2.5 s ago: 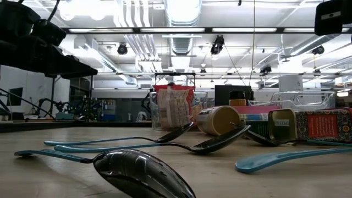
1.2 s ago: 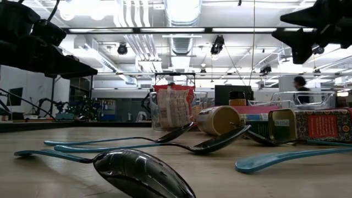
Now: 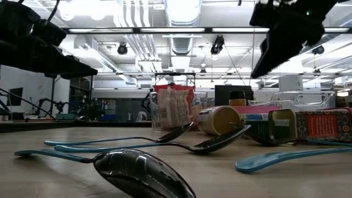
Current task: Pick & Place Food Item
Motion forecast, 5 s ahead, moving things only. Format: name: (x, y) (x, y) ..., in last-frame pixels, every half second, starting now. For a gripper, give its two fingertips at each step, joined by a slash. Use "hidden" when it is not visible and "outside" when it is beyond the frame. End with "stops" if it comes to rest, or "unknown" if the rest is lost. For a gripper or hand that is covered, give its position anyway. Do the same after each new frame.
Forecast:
robot's right gripper: (254, 78)/(252, 79) (263, 95)/(262, 94) (267, 109)/(265, 108) (267, 122)/(265, 120) (267, 123)/(267, 122) (268, 123)/(268, 122) (268, 123)/(268, 123) (268, 125)/(269, 123) (268, 126)/(269, 124) (272, 130)/(274, 129) (269, 128)/(270, 127)

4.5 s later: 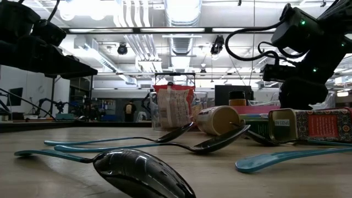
spice jar with green and blue label: (256, 125) (255, 125) (255, 125) (255, 125) (247, 113) (242, 101) (237, 89) (232, 79) hidden hidden hidden
robot's right gripper: (272, 130)/(274, 129) (269, 128)/(270, 127) (269, 128)/(270, 127) (269, 128)/(270, 127) (260, 115)/(262, 115) (246, 80)/(249, 82) (241, 60)/(248, 61) (237, 88)/(245, 89) (240, 109)/(249, 108) (238, 115)/(247, 115) (236, 114)/(248, 114)

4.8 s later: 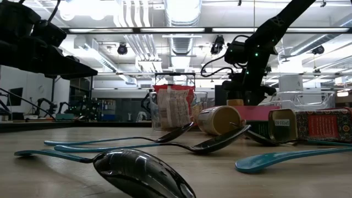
robot's right gripper: (237, 114)/(248, 114) (237, 113)/(248, 113) (231, 85)/(242, 88) (223, 62)/(231, 69) (219, 73)/(232, 81) (206, 89)/(224, 95) (202, 101)/(222, 102) (201, 104)/(221, 105) (202, 112)/(223, 111) (200, 113)/(223, 113) (197, 117)/(223, 117)

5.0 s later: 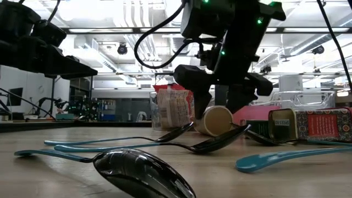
round gold spice canister: (213, 121) (213, 121) (213, 121) (214, 121) (215, 121) (215, 116) (213, 88) (225, 52) (227, 62) (224, 77) (222, 95)
robot's right gripper: (197, 117)/(223, 117) (202, 129)/(228, 129) (203, 130)/(226, 130) (205, 131)/(227, 131) (205, 131)/(227, 131) (207, 129)/(229, 128) (203, 95)/(224, 98) (223, 52)/(241, 56) (224, 65)/(241, 65) (215, 79)/(229, 81) (215, 104)/(229, 104)

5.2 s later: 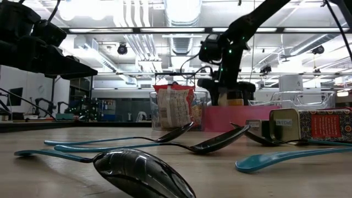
round gold spice canister: (223, 103) (223, 112) hidden hidden hidden hidden hidden hidden hidden hidden hidden
robot's right gripper: (214, 110)/(229, 111) (215, 119)/(230, 120) (214, 123)/(231, 123) (214, 122)/(231, 122) (209, 109)/(228, 110) (204, 72)/(221, 77) (211, 51)/(221, 57) (245, 63)/(238, 67) (302, 69)/(275, 76) (325, 97)/(291, 100) (326, 114)/(293, 112)

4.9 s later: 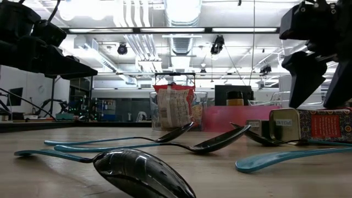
red patterned spice tin: (315, 126) (321, 122) (326, 127) (326, 127) (326, 127) (327, 127) (328, 127) (328, 127) (327, 126) (320, 102) (297, 85)
robot's right gripper: (327, 108)/(293, 108) (333, 129)/(296, 123) (330, 129)/(296, 123) (333, 128)/(297, 124) (334, 131)/(300, 126) (330, 131)/(302, 127) (330, 131)/(302, 127) (329, 131)/(302, 127) (328, 130)/(303, 127) (318, 107)/(297, 111) (261, 54)/(270, 64)

